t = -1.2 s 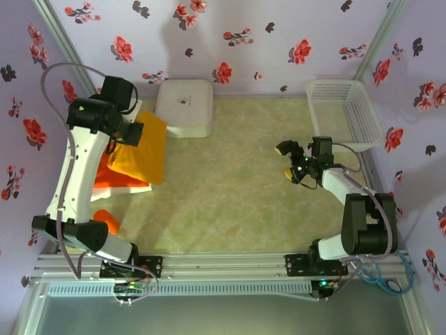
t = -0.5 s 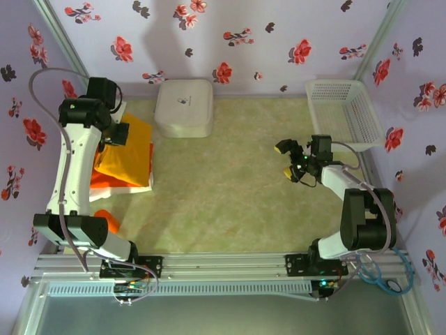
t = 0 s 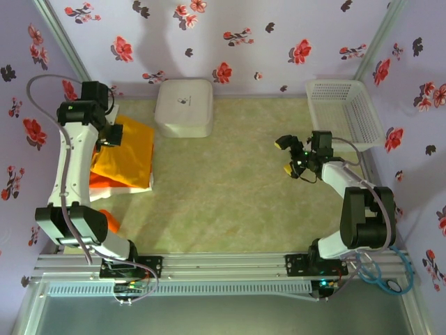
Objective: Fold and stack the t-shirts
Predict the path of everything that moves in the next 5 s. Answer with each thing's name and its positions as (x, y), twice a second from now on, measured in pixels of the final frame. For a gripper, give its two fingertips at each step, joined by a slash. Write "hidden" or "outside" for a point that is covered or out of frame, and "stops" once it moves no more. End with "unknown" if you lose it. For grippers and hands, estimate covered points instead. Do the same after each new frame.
folded yellow t-shirt: (124, 151) (122, 154) (118, 157) (115, 158) stops
robot's left gripper: (107, 137)/(108, 137) (100, 140)/(101, 140) (98, 146)/(98, 146) (77, 144)/(103, 144) (99, 142)/(121, 137) (116, 145)/(136, 141) (101, 133)/(128, 127) (103, 157)/(129, 149) (102, 156)/(128, 149) (108, 155)/(133, 149) (113, 158)/(137, 153)
robot's right gripper: (278, 144)/(285, 163) (277, 140)/(285, 160) (276, 142)/(285, 161) (276, 143)/(285, 162) (276, 143)/(285, 163) (276, 145)/(285, 164) (282, 143)/(296, 160) (303, 142)/(327, 152) (310, 150)/(335, 157) (310, 152)/(334, 159) (306, 154)/(329, 160)

